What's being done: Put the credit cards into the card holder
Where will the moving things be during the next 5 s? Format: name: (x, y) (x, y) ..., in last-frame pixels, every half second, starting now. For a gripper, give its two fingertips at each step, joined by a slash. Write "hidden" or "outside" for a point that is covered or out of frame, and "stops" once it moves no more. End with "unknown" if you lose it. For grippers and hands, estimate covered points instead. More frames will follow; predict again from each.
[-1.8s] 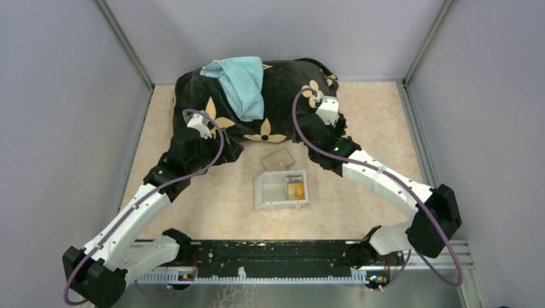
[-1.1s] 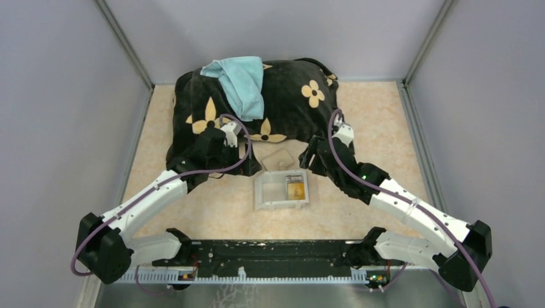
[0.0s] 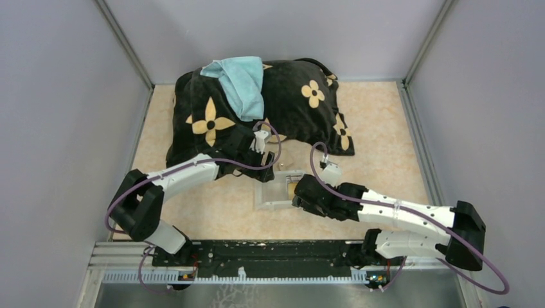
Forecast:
clear plastic tray: (282, 190) (282, 190) (294, 192) (306, 194) (310, 181) (315, 175) stops
gold credit card: (295, 189) hidden hidden (316, 178) (317, 167) (317, 161) (318, 159) (318, 159) (318, 159) (318, 160) hidden
beige card holder with blue lining: (278, 163) (278, 163) hidden hidden (278, 163) (278, 163) (278, 163) (278, 163) (278, 163) (278, 170) (276, 179)
stack of grey credit cards: (295, 186) (295, 186) (303, 184) (312, 181) (313, 170) (313, 165) stops
robot's left gripper: (258, 170)/(274, 177) (263, 174)/(273, 180) (270, 180)/(275, 183) (288, 190)/(293, 192) (294, 172)/(308, 178) (273, 155)/(293, 159) (255, 155)/(274, 156) (257, 158)/(275, 160) (258, 160)/(270, 160) (262, 167)/(269, 167) (258, 184)/(264, 183)
robot's right gripper: (294, 199)/(309, 204) (293, 197)/(306, 203) (303, 193)/(312, 198) (326, 182)/(331, 185) (327, 161)/(332, 163) (325, 146)/(337, 150) (321, 137)/(337, 141) (313, 139)/(330, 142) (313, 140)/(330, 142) (308, 145)/(326, 147) (304, 150)/(322, 150)

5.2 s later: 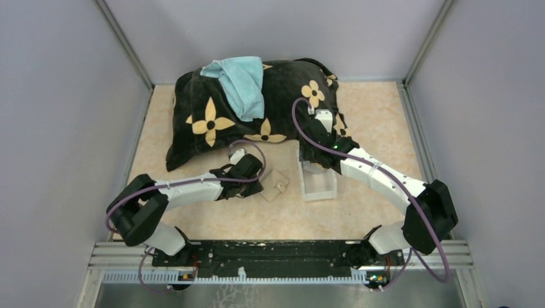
beige card holder with blue lining: (273, 185) (266, 204) (264, 208) stops
robot's left gripper: (256, 193)/(260, 191) (251, 215)/(255, 212) (242, 221)/(255, 211) (245, 207)/(259, 198) (264, 181)/(280, 175) (274, 180)/(288, 175) (287, 174)/(300, 170) (290, 173)/(302, 169) (291, 170)/(303, 165) (291, 169)/(303, 165) (285, 166)/(298, 161)
robot's right gripper: (305, 153)/(323, 152) (306, 156)/(323, 154) (306, 158)/(322, 156) (305, 156)/(320, 156) (306, 158)/(320, 160) (305, 159)/(318, 161) (307, 159)/(317, 161) (309, 159)/(317, 160) (312, 158)/(317, 159) (317, 159)/(319, 159) (328, 156)/(328, 156)

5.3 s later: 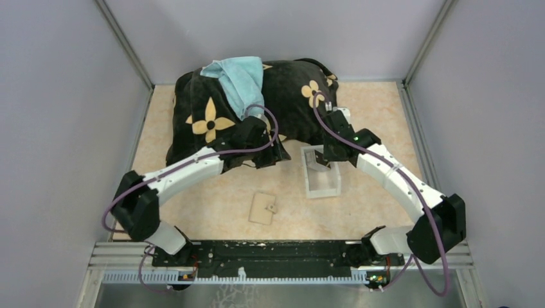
gold credit card: (323, 160) (306, 163) (296, 191) (288, 203) (280, 205) (277, 205) (275, 204) (272, 199) (270, 194) (269, 190) (270, 188)
robot's left gripper: (276, 162)/(290, 157) (270, 168)/(284, 168) (274, 170)/(284, 175) (279, 181)/(286, 185) (275, 194)/(278, 198) (274, 203)/(274, 205) (270, 203)/(270, 203) (267, 191)/(267, 191) (264, 189)/(264, 189) stops
robot's right gripper: (330, 155)/(331, 155) (312, 163)/(313, 163) (304, 191)/(304, 191) (297, 200)/(297, 200) (289, 198)/(290, 198) (282, 197)/(282, 197) (277, 194)/(278, 194) (280, 180)/(287, 181) (287, 175)/(296, 173) (293, 168)/(314, 163) (278, 182)/(290, 178)

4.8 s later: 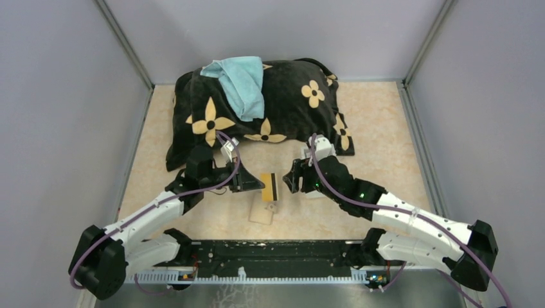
gold credit card: (268, 187) (272, 188) (275, 187) (274, 187) (264, 191) hidden hidden hidden hidden (278, 210) (277, 211)
robot's left gripper: (264, 185)/(264, 185) (268, 185)/(268, 185) (271, 185)/(271, 185) (269, 187)/(272, 184) (243, 189)/(248, 186) (235, 201)/(235, 201) (237, 208)/(237, 208) (240, 207)/(240, 207) (243, 206)/(243, 206) stops
robot's right gripper: (284, 176)/(299, 172) (274, 187)/(284, 184) (277, 184)/(280, 184) (275, 185)/(276, 185) (262, 187)/(263, 187) (258, 198)/(258, 198) (269, 202)/(270, 201) (274, 201)/(275, 201) (282, 205)/(282, 205) stops

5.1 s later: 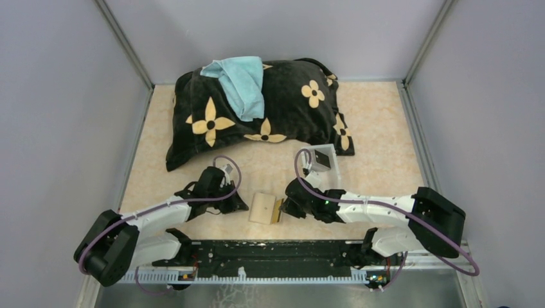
gold credit card: (277, 211) (276, 210) (276, 211) (277, 211) (277, 211) (276, 210) (275, 208) (274, 208) (273, 207) (270, 206) (267, 204)
robot's right gripper: (280, 207)/(281, 207) (279, 206)/(280, 206) (281, 208)/(281, 208) (281, 207)/(281, 207) (281, 207)/(281, 207) (280, 205)/(280, 206) (278, 204)/(278, 204) (277, 205)/(278, 205) (274, 204)/(275, 204) (271, 203)/(271, 203) (268, 201)/(269, 201)

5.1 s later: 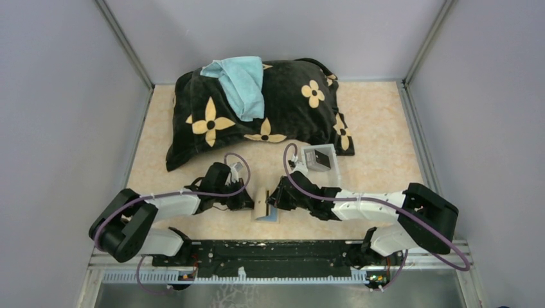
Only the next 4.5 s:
gold credit card: (267, 203) (265, 202) (266, 202) (270, 207) (272, 209) (272, 208) (271, 209) (273, 211) (277, 213) (279, 214)
beige card holder with blue lining: (265, 206) (271, 208) (278, 210) (282, 208) (281, 207) (281, 207) (279, 209) stops
robot's left gripper: (257, 207)/(257, 207) (265, 209)/(265, 209) (271, 210)/(271, 210) (271, 211)/(271, 211) (252, 207)/(254, 207) (251, 205)/(253, 204) (262, 206)/(264, 205) (263, 213)/(264, 213) stops
robot's right gripper: (267, 199)/(267, 200) (265, 199)/(265, 199) (263, 198)/(264, 198) (267, 201)/(268, 201) (265, 203)/(265, 203) (266, 201)/(267, 201) (271, 201)/(271, 201) (276, 206)/(277, 206) (282, 208)/(283, 208) (284, 208)/(285, 208)

